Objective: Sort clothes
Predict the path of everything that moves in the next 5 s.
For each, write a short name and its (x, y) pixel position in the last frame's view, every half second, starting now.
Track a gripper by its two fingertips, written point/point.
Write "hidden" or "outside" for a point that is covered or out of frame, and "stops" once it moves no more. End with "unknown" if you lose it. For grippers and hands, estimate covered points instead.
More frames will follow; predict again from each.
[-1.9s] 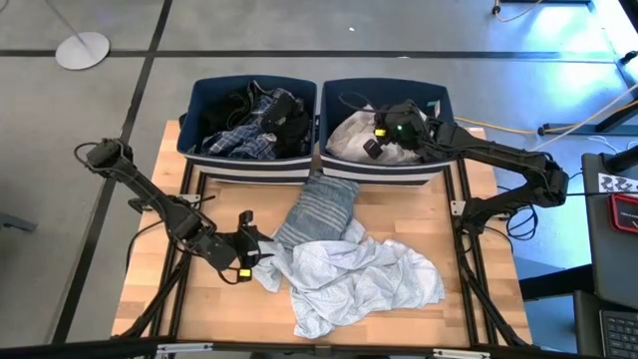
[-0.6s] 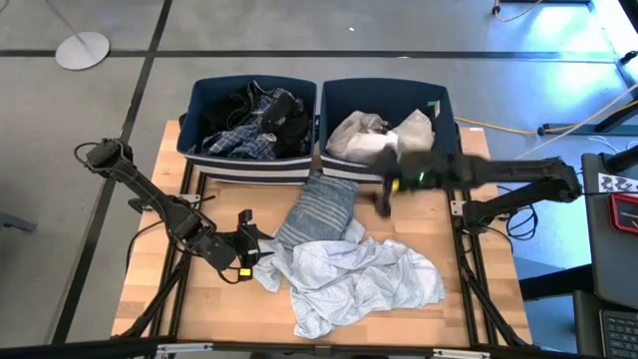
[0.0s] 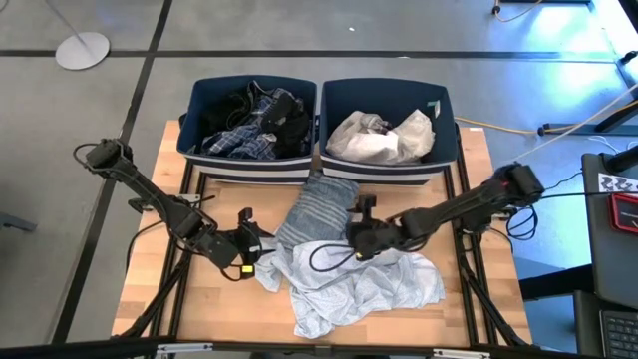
blue-grey striped cloth: (318, 210) (318, 210) (313, 211) (311, 210) (309, 207) (307, 202) (298, 189) (290, 166) (282, 141) (274, 116) (273, 116)
robot's right gripper: (345, 232)/(346, 210) (342, 226)/(339, 209) (329, 221)/(327, 206) (324, 206)/(324, 205) (320, 201)/(320, 199) (313, 189)/(314, 187) (303, 169)/(304, 167) (292, 116)/(294, 113) (299, 61)/(301, 58) (297, 62)/(300, 59) (305, 81)/(307, 78)

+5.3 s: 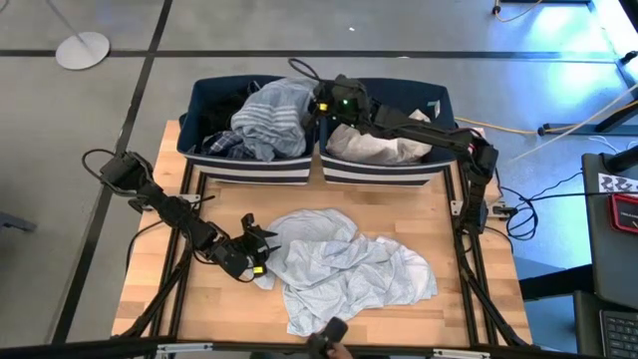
blue-grey striped cloth: (273, 119) (275, 120) (275, 120) (276, 119) (262, 117) (251, 115) stops
robot's left gripper: (279, 236)/(282, 246) (279, 236)/(282, 246) (289, 216)/(292, 228) (287, 122)/(295, 132) (254, 127)/(263, 134) (246, 131)/(255, 137) (238, 120)/(246, 128) (268, 185)/(270, 196) (288, 231)/(289, 243) (297, 237)/(299, 249) (301, 237)/(303, 257)
robot's right gripper: (302, 95)/(306, 91) (311, 109)/(323, 92) (337, 117)/(350, 95) (345, 145)/(354, 122) (341, 161)/(349, 140) (338, 167)/(345, 147) (339, 191)/(344, 170) (345, 241)/(345, 217) (350, 252)/(352, 230) (353, 251)/(357, 231) (351, 244)/(357, 224)

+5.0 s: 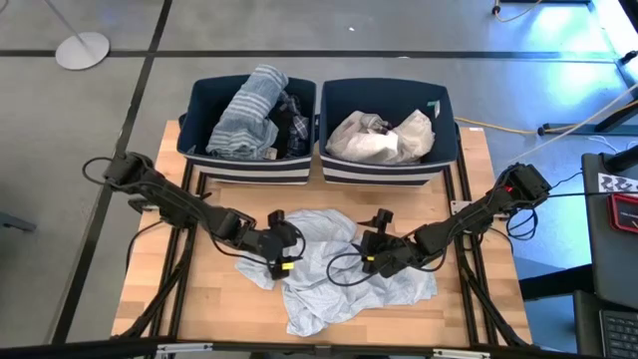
pale blue shirt: (335, 269) (334, 271) (330, 272) (322, 253) (314, 244) (304, 221) (292, 174) (249, 104) (187, 68) (244, 91) (268, 111)
robot's left gripper: (301, 237)/(303, 257) (314, 258)/(315, 277) (309, 259)/(309, 277) (304, 248)/(305, 256) (301, 250)/(301, 251) (296, 205)/(297, 206) (278, 139)/(279, 141) (209, 51)/(211, 52) outside (242, 4)/(244, 6) (259, 77)/(260, 78)
robot's right gripper: (351, 244)/(357, 224) (351, 241)/(357, 222) (351, 241)/(357, 222) (351, 241)/(357, 222) (351, 241)/(357, 222) (351, 241)/(357, 222) (351, 241)/(357, 222) (350, 241)/(357, 222) (352, 227)/(361, 209) (353, 204)/(365, 189) (354, 200)/(367, 185)

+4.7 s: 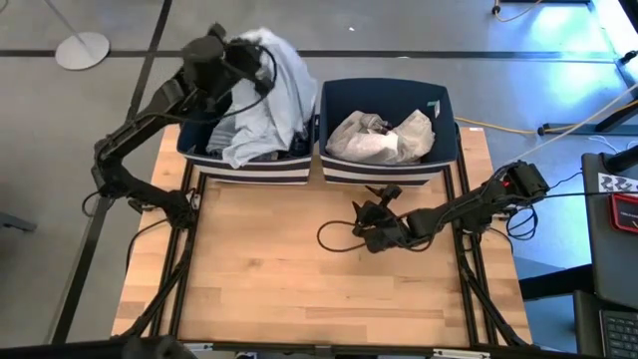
blue-grey striped cloth: (246, 123) (246, 130) (246, 136) stops
pale blue shirt: (267, 100) (269, 119) stops
robot's left gripper: (260, 36)/(261, 37) (270, 103)/(271, 104) (282, 137)/(282, 138) (281, 135)/(282, 137) (267, 118)/(273, 125) (244, 111)/(251, 119) (261, 156)/(263, 164) (269, 205)/(269, 209) (269, 217)/(269, 218) (267, 215)/(267, 215) (260, 211)/(260, 211)
robot's right gripper: (353, 202)/(365, 187) (353, 198)/(366, 183) (352, 198)/(366, 184) (351, 202)/(364, 187) (351, 202)/(363, 187) (349, 207)/(360, 191) (338, 226)/(344, 208) (358, 227)/(360, 206) (376, 226)/(375, 211) (375, 214)/(375, 213) (387, 209)/(387, 208)

